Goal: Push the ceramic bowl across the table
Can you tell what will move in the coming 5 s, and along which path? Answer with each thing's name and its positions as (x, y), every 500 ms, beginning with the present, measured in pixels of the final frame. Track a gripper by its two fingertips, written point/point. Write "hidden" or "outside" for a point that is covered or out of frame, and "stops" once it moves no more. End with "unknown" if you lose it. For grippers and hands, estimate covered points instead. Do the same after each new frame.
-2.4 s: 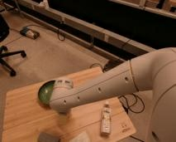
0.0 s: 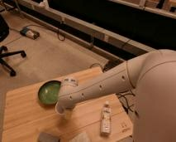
green ceramic bowl: (51, 93) (51, 93) (51, 93) (51, 93) (51, 93) (51, 93) (49, 92) (47, 92) (45, 92) (43, 92) (41, 92)
robot's right gripper: (67, 118)/(69, 97) (64, 115)/(65, 93) (73, 104)/(74, 83) (78, 95)/(80, 77) (76, 95)/(78, 78) (68, 98)/(70, 81) (63, 97)/(65, 81) (66, 93)/(68, 77) (68, 91)/(71, 76) (59, 91)/(61, 76) (54, 91)/(55, 77)

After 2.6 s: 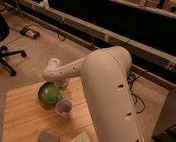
green ceramic bowl: (51, 93) (49, 92) (47, 92) (45, 92) (43, 92) (41, 92) (39, 92) (37, 91) (35, 91) (33, 91) (31, 91)
robot's right gripper: (66, 99)/(68, 82) (62, 97)/(64, 81) (68, 92)/(71, 77) (68, 91)/(70, 76) (58, 91)/(60, 76) (52, 92)/(54, 77) (51, 93)/(53, 78) (49, 92)/(51, 78) (47, 93)/(49, 78) (44, 92)/(45, 78) (46, 93)/(47, 78)

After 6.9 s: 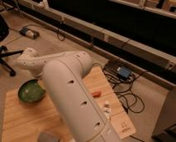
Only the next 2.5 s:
green ceramic bowl: (31, 91) (31, 91) (31, 91) (30, 91) (28, 91) (27, 91)
robot's right gripper: (45, 89)/(47, 74) (48, 90)/(49, 75) (49, 90)/(52, 76) (49, 91)/(51, 78) (49, 94)/(50, 80) (48, 93)/(47, 80)

